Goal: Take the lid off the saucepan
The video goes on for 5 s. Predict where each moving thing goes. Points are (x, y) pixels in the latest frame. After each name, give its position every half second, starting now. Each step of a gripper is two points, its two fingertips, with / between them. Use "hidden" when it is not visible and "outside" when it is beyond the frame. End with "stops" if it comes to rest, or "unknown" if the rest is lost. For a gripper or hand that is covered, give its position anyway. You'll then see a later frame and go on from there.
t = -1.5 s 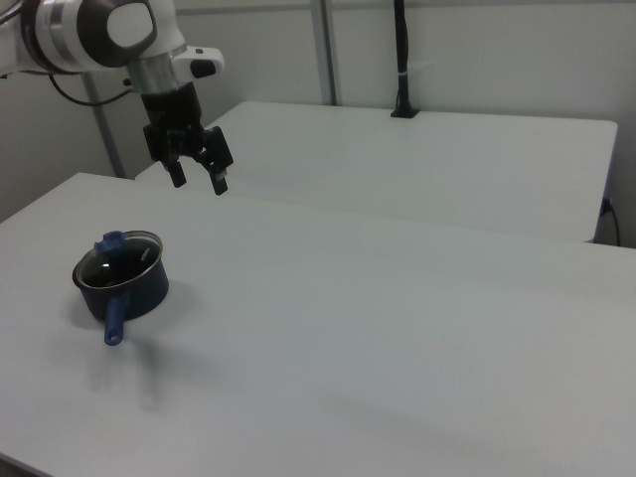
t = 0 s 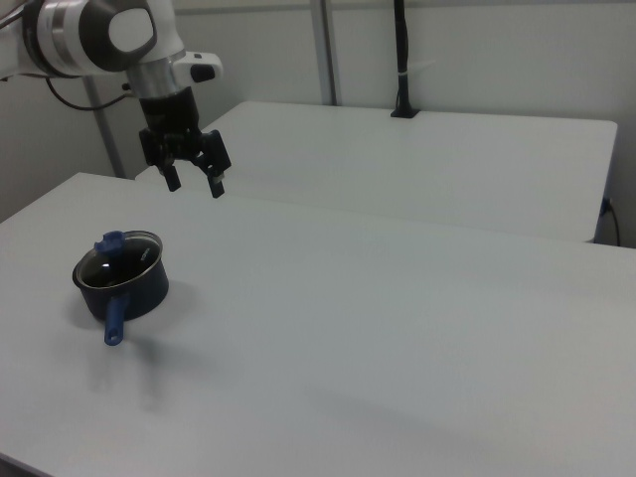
glass lid with blue knob: (118, 258) (118, 258) (118, 258) (118, 258) (118, 256) (129, 248) (155, 249) (188, 276) (221, 304) (242, 321) (243, 322)
gripper: (219, 196)/(180, 190) (171, 210)/(130, 207) (125, 225)/(88, 221) (126, 246)/(92, 240) (123, 249)/(102, 246) (127, 237)/(105, 234) (182, 230)/(159, 227) (242, 266)/(218, 262) (248, 301)/(224, 297) (252, 310)/(227, 307) (261, 298)/(223, 293)

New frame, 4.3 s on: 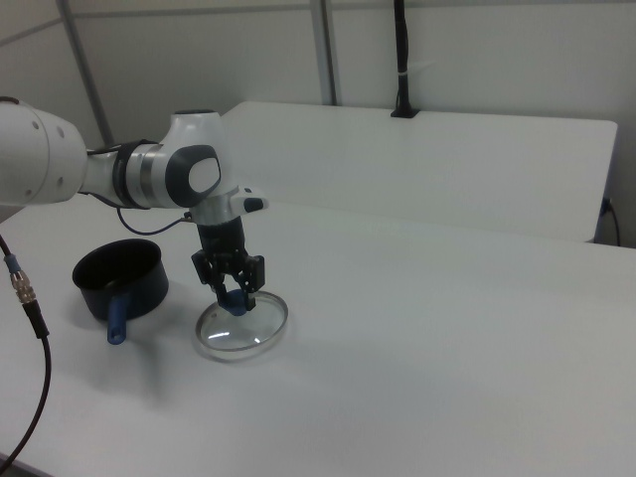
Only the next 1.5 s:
gripper: (251, 309)/(227, 305) (258, 304)/(225, 299) (260, 275)/(221, 271) (227, 216)/(191, 211)

